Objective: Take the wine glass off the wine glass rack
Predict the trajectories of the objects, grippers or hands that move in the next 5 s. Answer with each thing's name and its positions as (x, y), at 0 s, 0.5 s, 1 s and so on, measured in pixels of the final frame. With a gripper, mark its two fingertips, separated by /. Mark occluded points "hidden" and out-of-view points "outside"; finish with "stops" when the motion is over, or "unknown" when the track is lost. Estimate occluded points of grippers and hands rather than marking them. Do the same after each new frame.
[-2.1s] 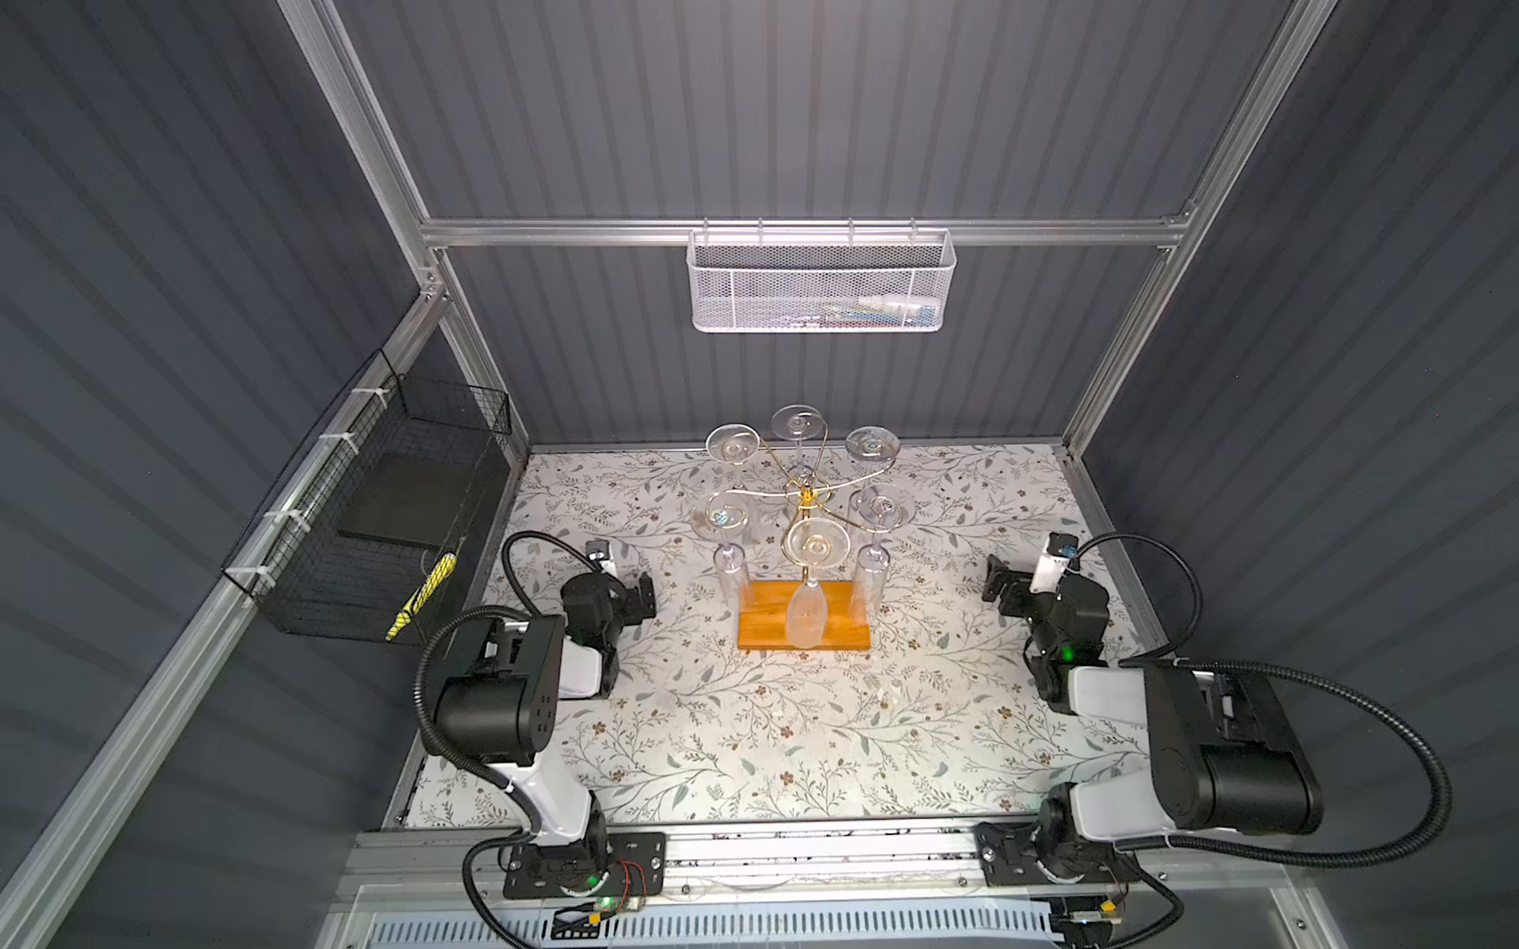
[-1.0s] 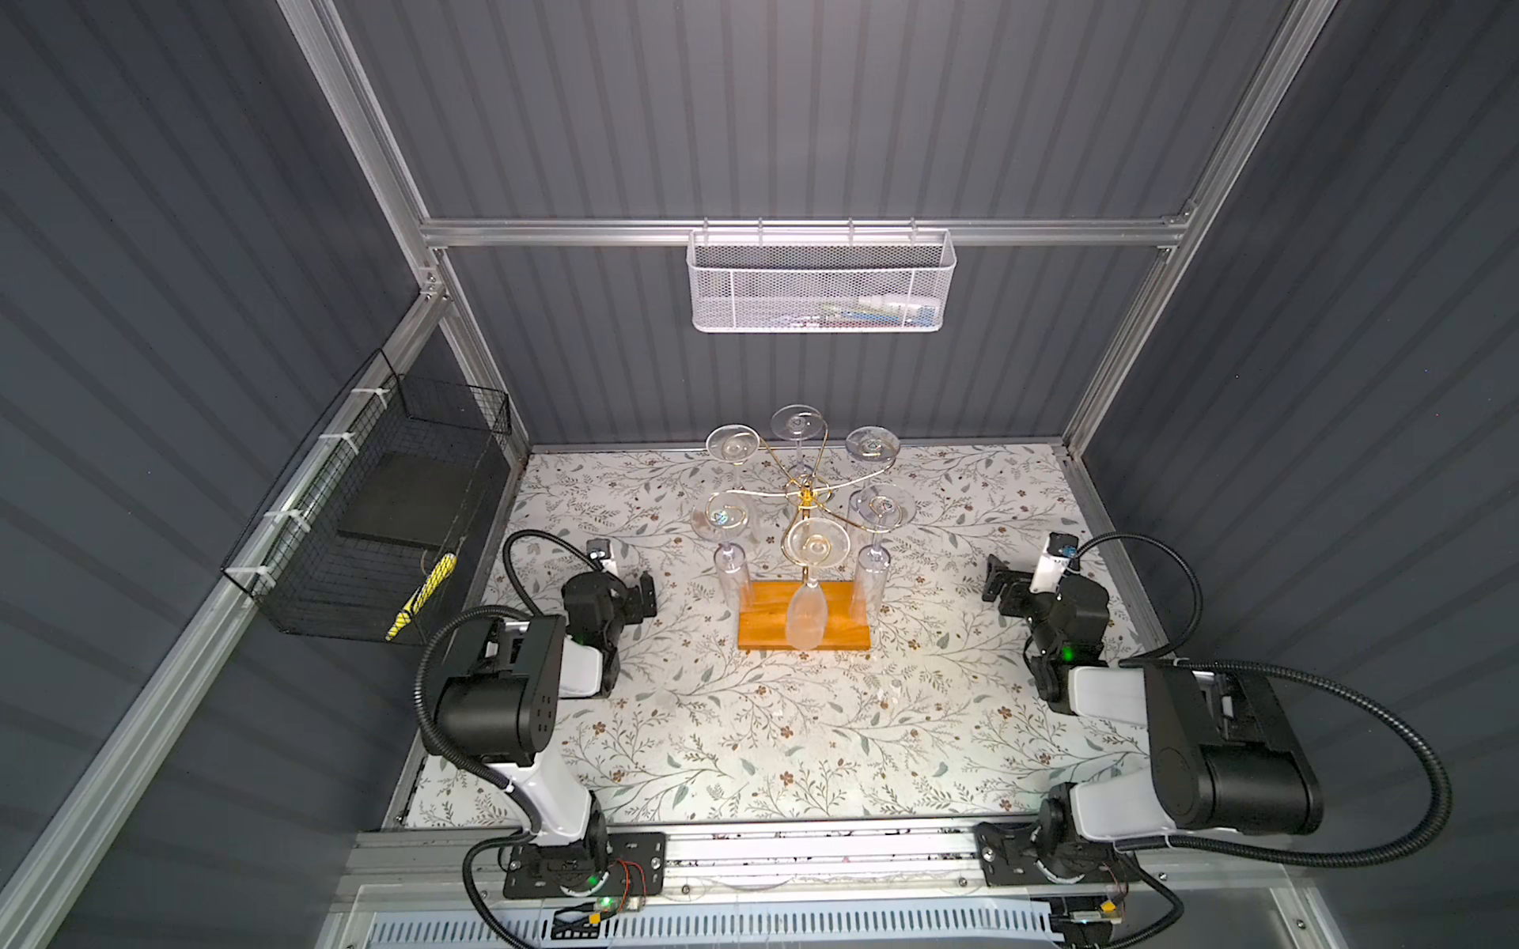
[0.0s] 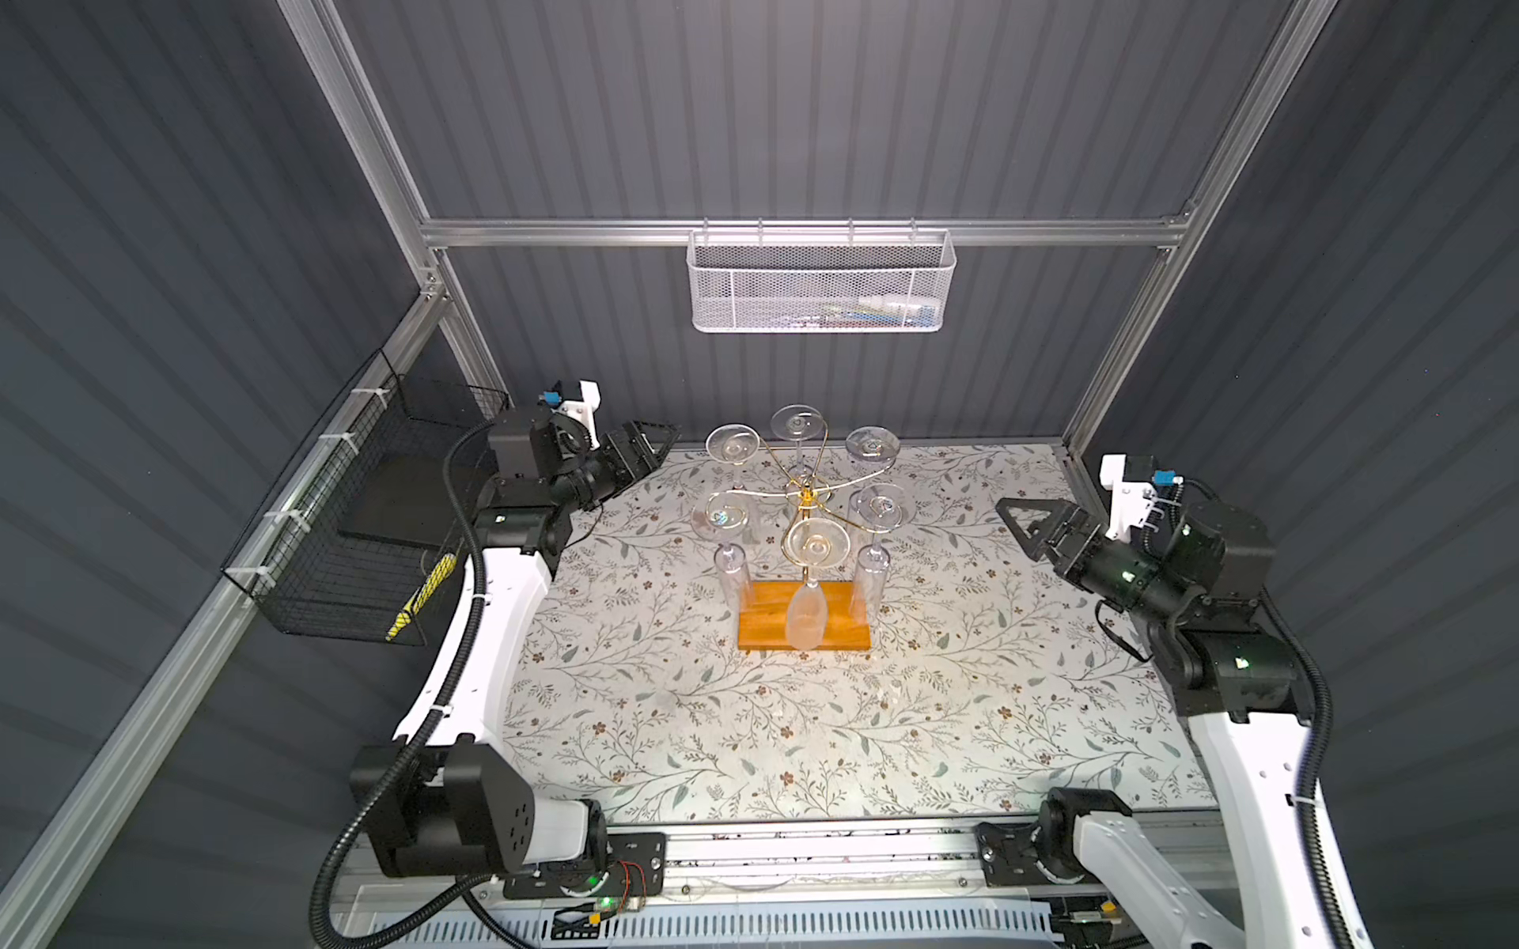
robot's left gripper: (647, 451)/(676, 430) (694, 452)/(707, 427) (709, 453)/(716, 433) (710, 452)/(715, 437) (713, 448)/(715, 438) (714, 445)/(715, 440) (713, 443)/(714, 440) (710, 442)/(710, 439) (716, 432)/(717, 429) (731, 427)/(731, 424) (736, 434)/(737, 431)

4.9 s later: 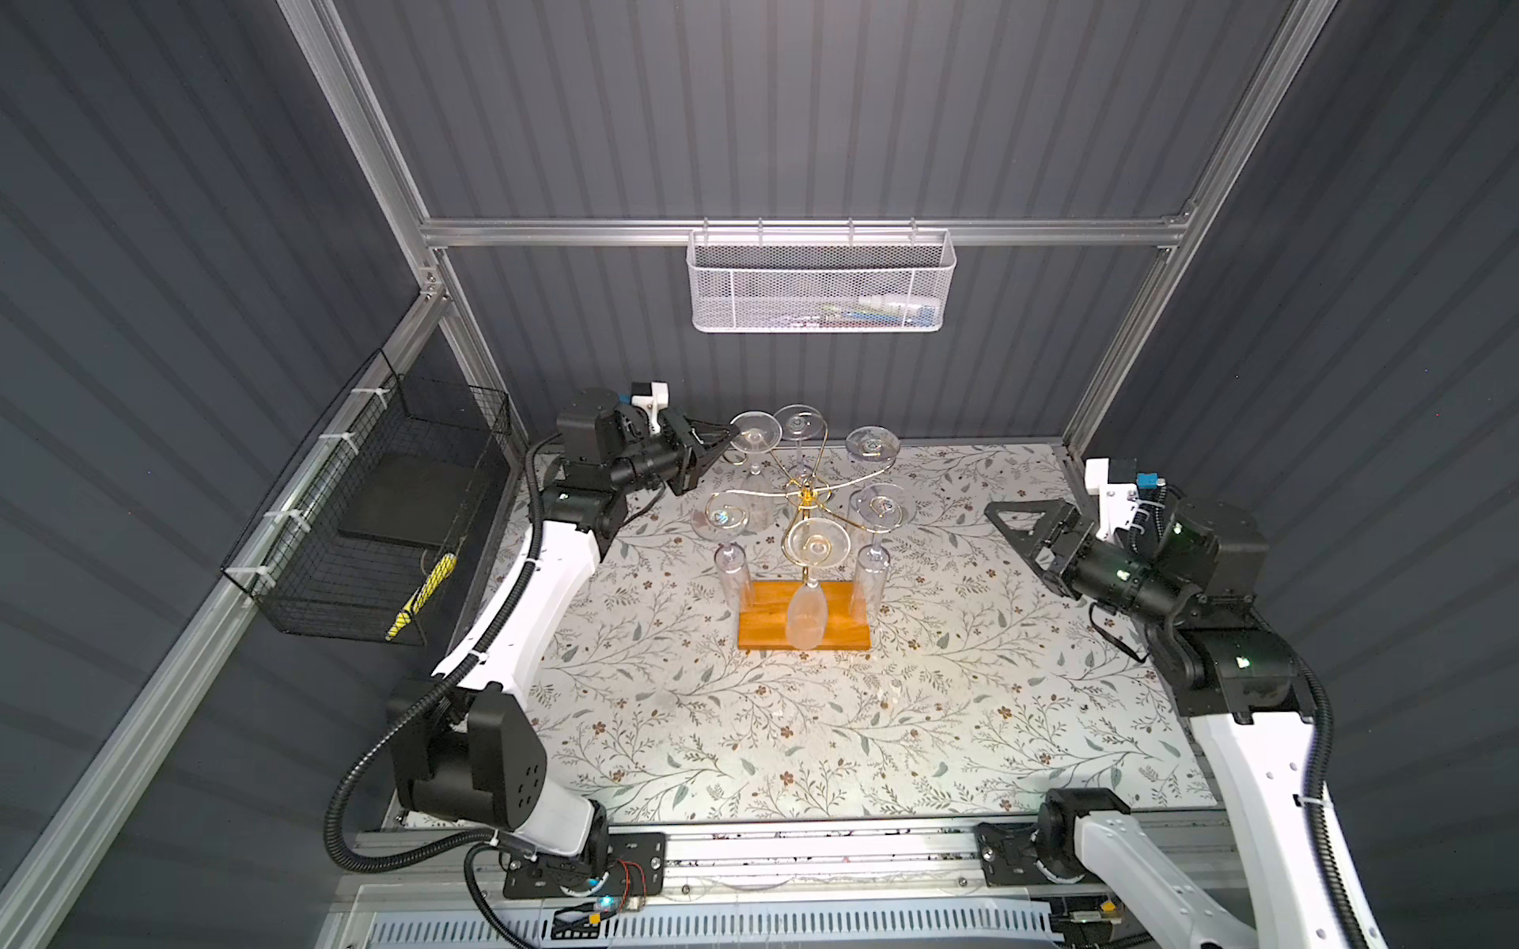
clear wine glass with tapered bowl: (757, 470) (753, 486) (743, 495) (716, 477) (677, 404) (793, 363) (865, 375) (883, 386) (888, 391) (897, 387) (942, 391)
robot's left gripper: (736, 432)/(737, 429) (733, 448)/(734, 445) (721, 461)/(722, 458) (699, 461)/(701, 458) (684, 384)/(686, 383) (784, 393)/(786, 396) (844, 437)/(845, 442) (864, 465)/(865, 470) (866, 475)/(867, 481) (839, 448)/(860, 513) (829, 405)/(869, 438)
robot's right gripper: (988, 508)/(1008, 535) (990, 510)/(1010, 535) (992, 516)/(1011, 542) (992, 511)/(1012, 537) (978, 435)/(987, 459) (906, 395)/(904, 420) (879, 419)/(876, 442) (868, 430)/(867, 446) (870, 436)/(870, 441) (875, 445)/(877, 447) (940, 450)/(946, 447)

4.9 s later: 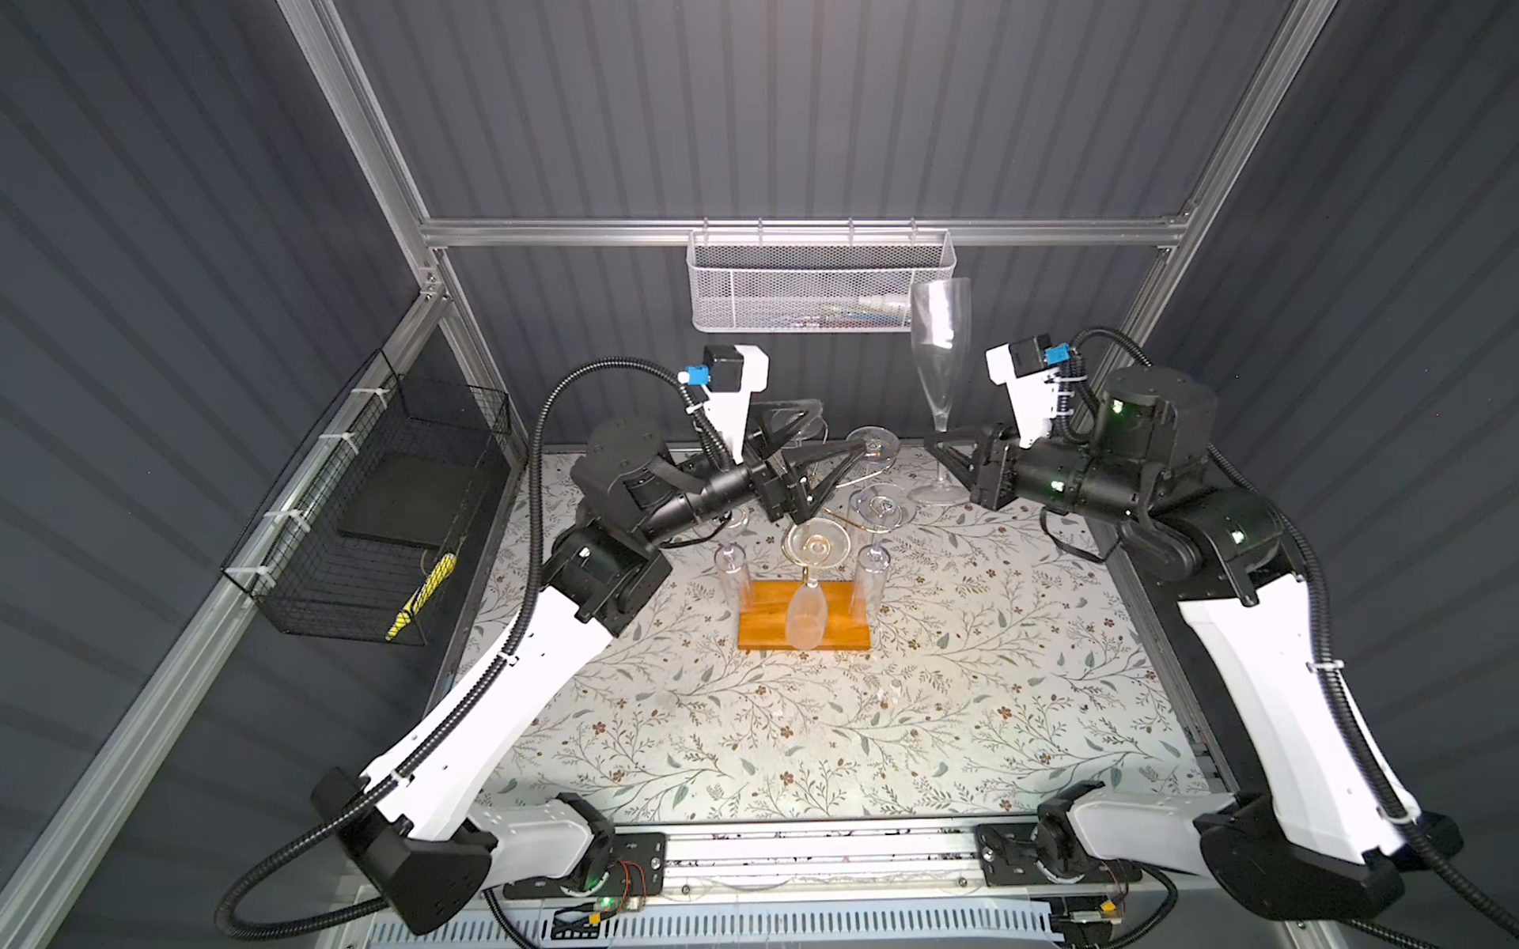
clear wine glass with tapered bowl: (942, 380) (940, 434) (900, 452) (880, 456) (877, 457) (876, 456) (877, 454) (872, 440) (836, 396) (757, 360) (667, 350)
robot's left gripper: (822, 406)/(863, 446) (858, 413)/(884, 437) (878, 414)/(893, 438) (885, 432)/(904, 458) (880, 419)/(899, 445) (882, 417)/(899, 441) (886, 417)/(903, 440) (881, 410)/(900, 434) (829, 348)/(862, 379) (744, 320)/(787, 347) (653, 313)/(708, 338)
robot's right gripper: (926, 442)/(931, 440) (949, 488)/(955, 483) (919, 500)/(925, 494) (903, 505)/(908, 499) (899, 510)/(904, 503) (897, 511)/(903, 504) (892, 520)/(915, 490) (920, 525)/(980, 457) (987, 511)/(1065, 444) (986, 517)/(1065, 452) (977, 521)/(1054, 456)

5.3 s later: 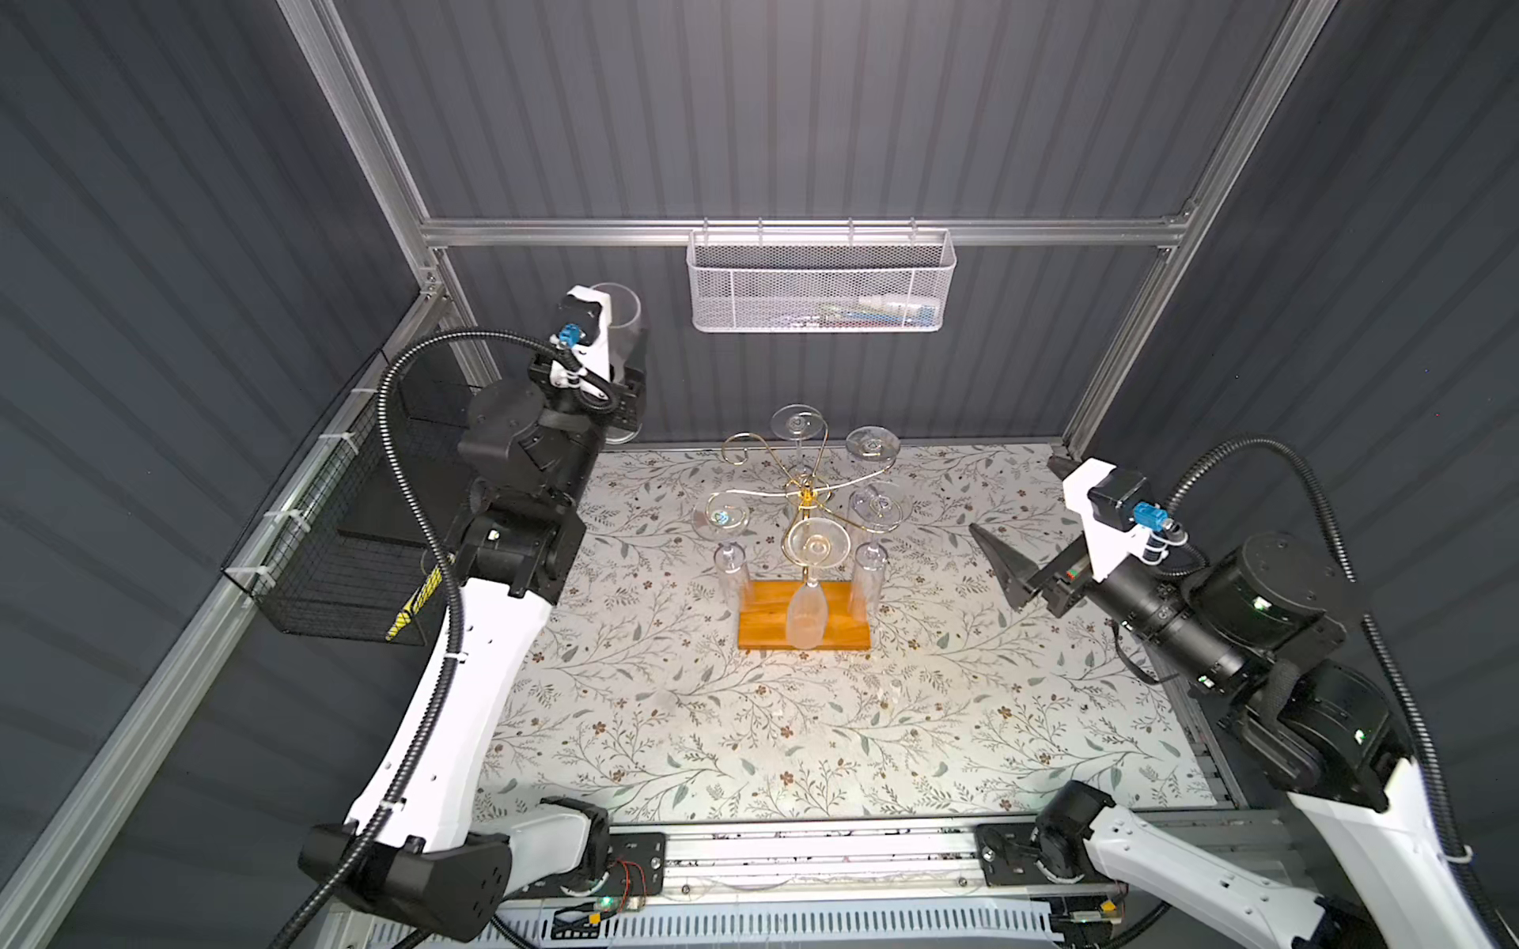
clear wine glass with tapered bowl: (615, 349) (627, 404) (654, 440) (690, 469) stops
robot's left gripper: (592, 318)/(643, 333) (607, 397)/(644, 402) (644, 428)/(674, 433) (681, 452)/(709, 459) (689, 457)/(717, 465) (689, 456)/(716, 464) (689, 458)/(717, 467) (684, 457)/(721, 469) (673, 469)/(721, 482) (657, 456)/(710, 468) (646, 460)/(701, 471)
robot's right gripper: (971, 525)/(1045, 461) (967, 535)/(1040, 476) (952, 541)/(1025, 497) (966, 521)/(1042, 493) (967, 517)/(1042, 492) (969, 517)/(1044, 493) (972, 518)/(1048, 494) (974, 519)/(1050, 495) (979, 522)/(1056, 498) stops

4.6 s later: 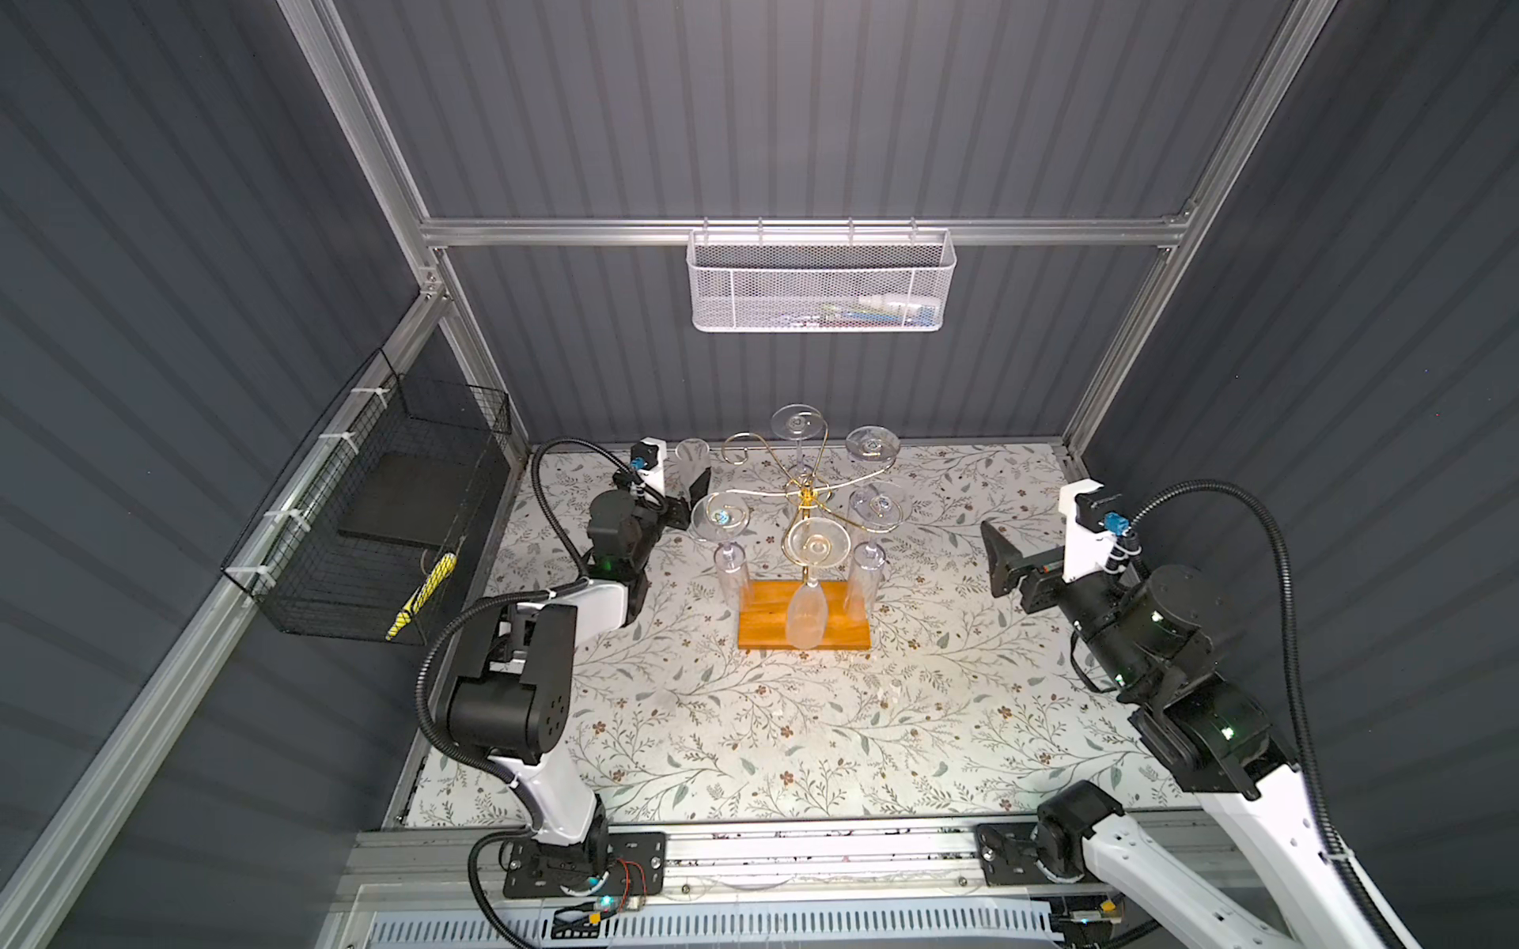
robot's left gripper: (655, 459)/(709, 471) (637, 458)/(695, 467) (570, 467)/(638, 455) (630, 513)/(664, 486) (681, 541)/(686, 513) (709, 534)/(710, 516) (709, 531)/(710, 521) (707, 527)/(707, 524) (705, 524)/(705, 521) (703, 517)/(703, 514) (710, 502)/(710, 499)
robot's right gripper: (984, 524)/(1061, 501) (989, 507)/(1064, 488) (983, 511)/(1048, 502) (970, 535)/(1029, 531) (960, 548)/(1016, 543) stops

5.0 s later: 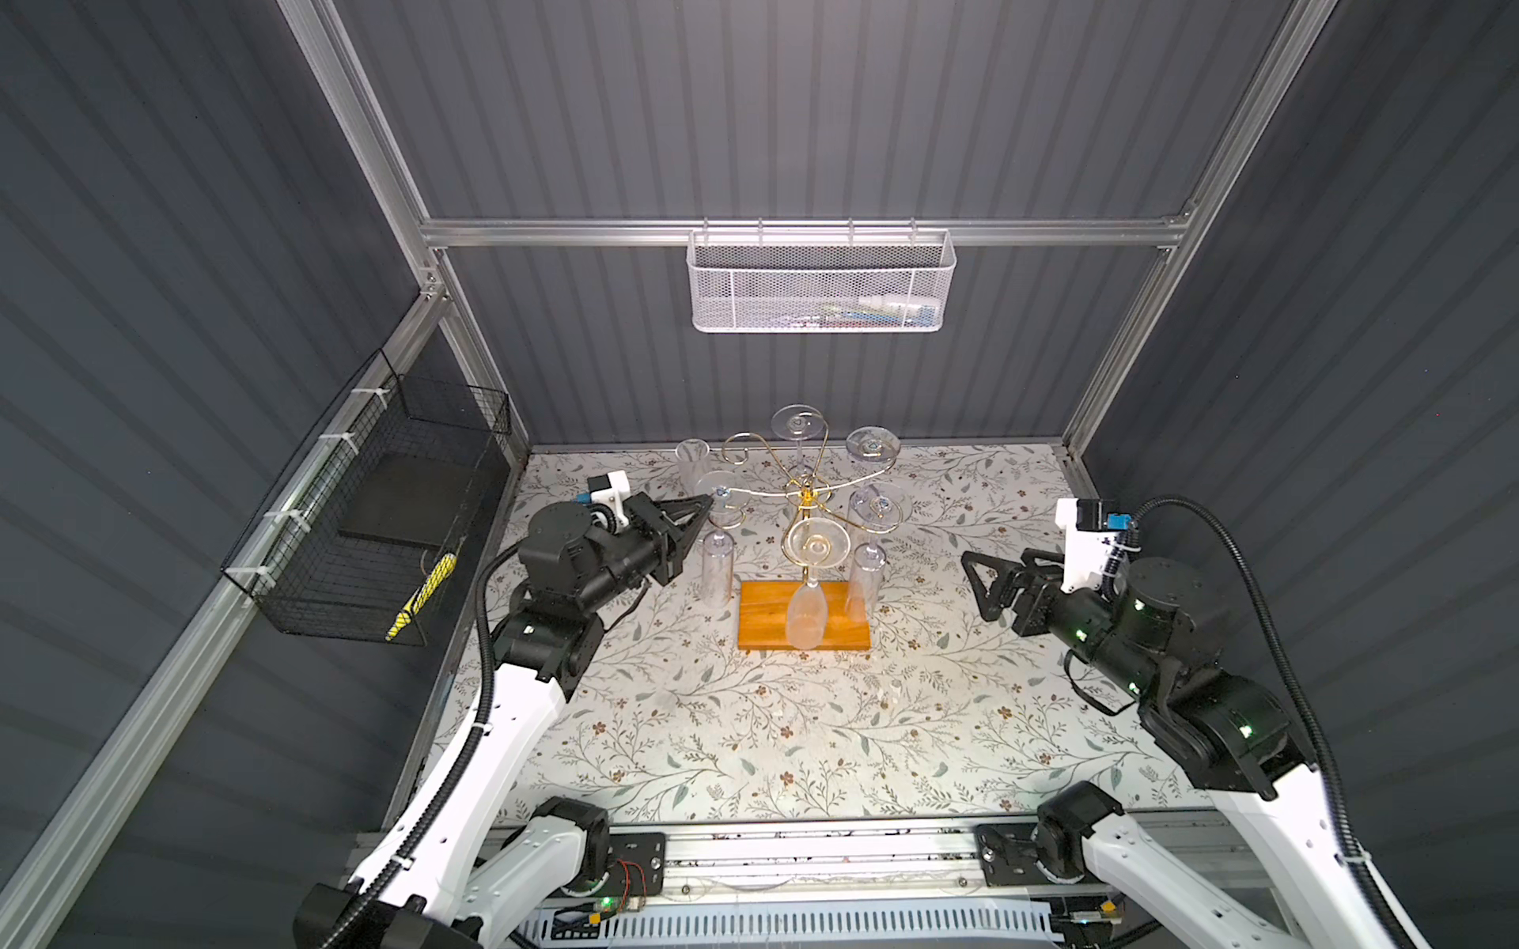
clear straight-sided flute glass: (719, 548) (736, 553) (746, 561) (719, 573) (677, 502) (699, 385) (782, 340) (857, 375) (892, 398) (933, 420) (969, 438)
robot's left gripper: (710, 502)/(710, 499) (734, 500)/(734, 497) (743, 517)/(744, 514) (717, 546)/(718, 543) (681, 498)/(683, 497) (745, 431)/(748, 433) (786, 439)/(788, 444) (852, 491)/(853, 496) (872, 512)/(872, 518) (914, 558)/(914, 563) (923, 560)/(922, 566)
robot's right gripper: (965, 555)/(1022, 553) (965, 555)/(1022, 553) (970, 560)/(1027, 558) (974, 559)/(1030, 556) (973, 519)/(1017, 513) (931, 447)/(955, 440) (893, 423)/(904, 424) (885, 421)/(887, 424) (925, 413)/(934, 418) (934, 393)/(949, 401) (940, 396)/(951, 402)

